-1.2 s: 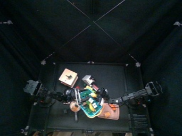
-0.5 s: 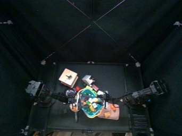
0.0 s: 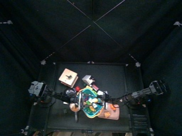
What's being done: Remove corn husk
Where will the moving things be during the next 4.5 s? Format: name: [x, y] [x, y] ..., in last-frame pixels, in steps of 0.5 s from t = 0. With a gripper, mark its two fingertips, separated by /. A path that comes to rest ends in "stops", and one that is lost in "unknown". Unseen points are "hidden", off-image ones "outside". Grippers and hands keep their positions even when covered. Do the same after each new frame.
yellow toy corn: [94, 101] [95, 101] [95, 101] [95, 101] [95, 102] [95, 103] [95, 103] [95, 104] [95, 105] [95, 105]
robot's right gripper: [96, 104]/[96, 98] [96, 104]/[96, 98] [96, 104]/[96, 99] [96, 104]/[96, 99] [96, 106]/[96, 100] [96, 107]/[95, 101] [96, 107]/[95, 101] [96, 107]/[95, 101] [96, 107]/[95, 101] [96, 108]/[96, 102]

